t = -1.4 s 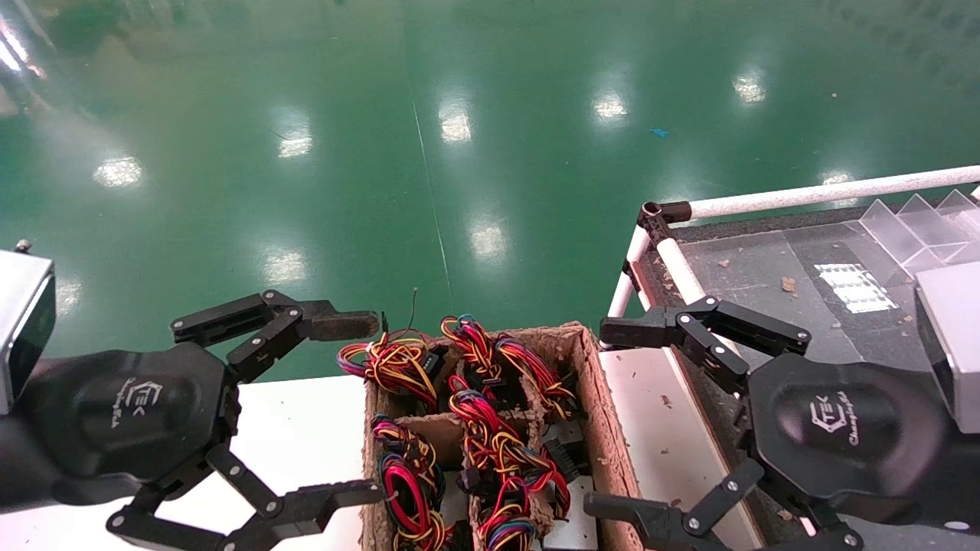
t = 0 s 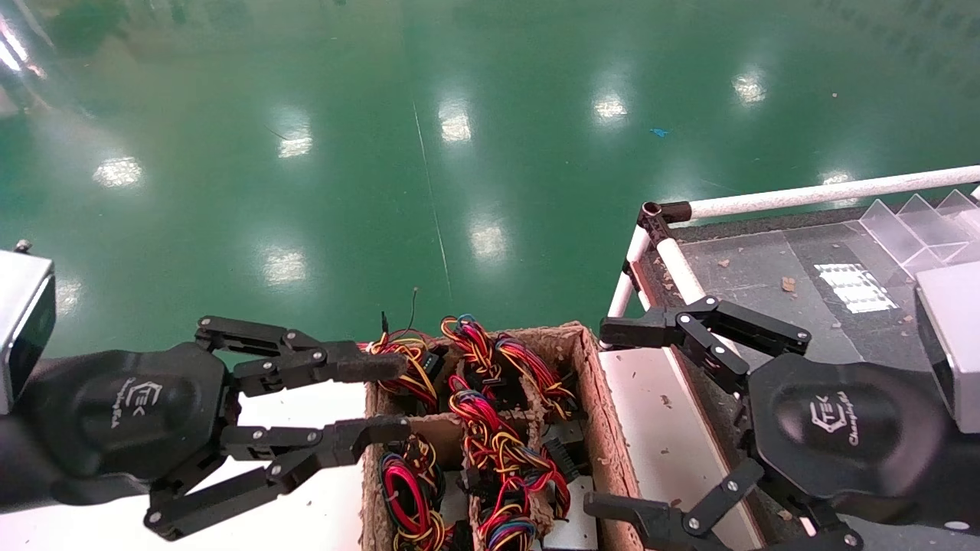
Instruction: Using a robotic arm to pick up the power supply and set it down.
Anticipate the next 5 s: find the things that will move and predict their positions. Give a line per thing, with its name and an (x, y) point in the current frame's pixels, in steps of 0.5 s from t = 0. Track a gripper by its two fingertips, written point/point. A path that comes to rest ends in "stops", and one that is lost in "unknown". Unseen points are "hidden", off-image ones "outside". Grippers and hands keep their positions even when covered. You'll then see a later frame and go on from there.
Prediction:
gray power supply with colored cables: (557, 505) (557, 505) (557, 505) (557, 505) (557, 505) (557, 505) (556, 503) (554, 490) (567, 435) (633, 225) (768, 189)
robot's left gripper: (400, 441)/(400, 359) (407, 409)/(407, 387) (407, 402)/(407, 393) (406, 419)/(405, 377) (394, 458)/(395, 347) (377, 488)/(381, 328) (371, 495)/(377, 324) stops
robot's right gripper: (591, 502)/(599, 363) (591, 502)/(600, 363) (591, 501)/(600, 363) (579, 508)/(591, 396) (582, 542)/(589, 449) (556, 510)/(565, 435) (537, 482)/(545, 434) (531, 462)/(535, 443) (548, 360)/(552, 350) (671, 136)/(677, 126) (798, 86)/(806, 77)

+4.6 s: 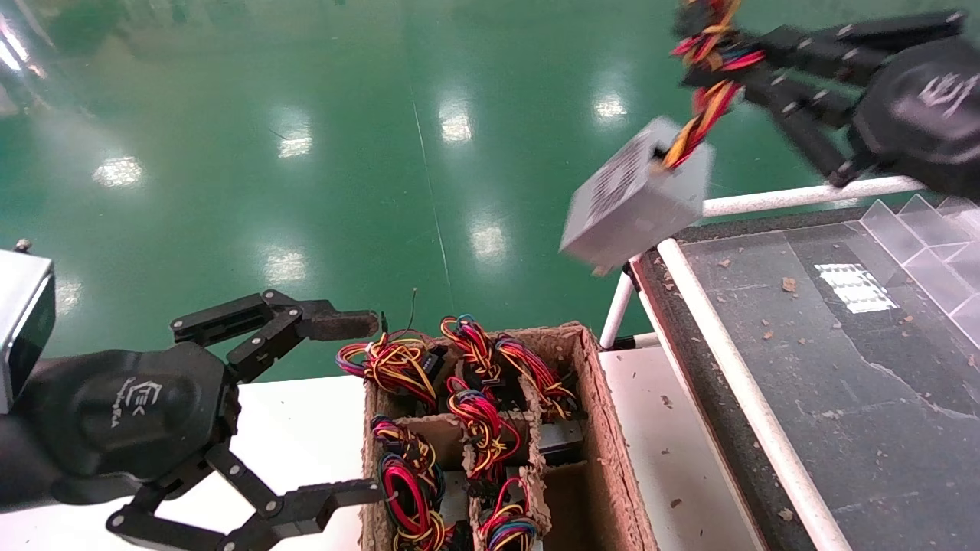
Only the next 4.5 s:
gray power supply with colored cables: (648, 176) (798, 193) (772, 248) (723, 219) (708, 211) (701, 215) (694, 220) stops
robot's right gripper: (702, 105)/(710, 95) (810, 98)/(818, 89) (792, 149)/(799, 141) (729, 136)/(735, 128) (704, 126)/(709, 119) (703, 142)/(711, 131) (697, 159)/(716, 128) (664, 198)/(696, 144) (630, 252)/(665, 183) (603, 325)/(632, 241)

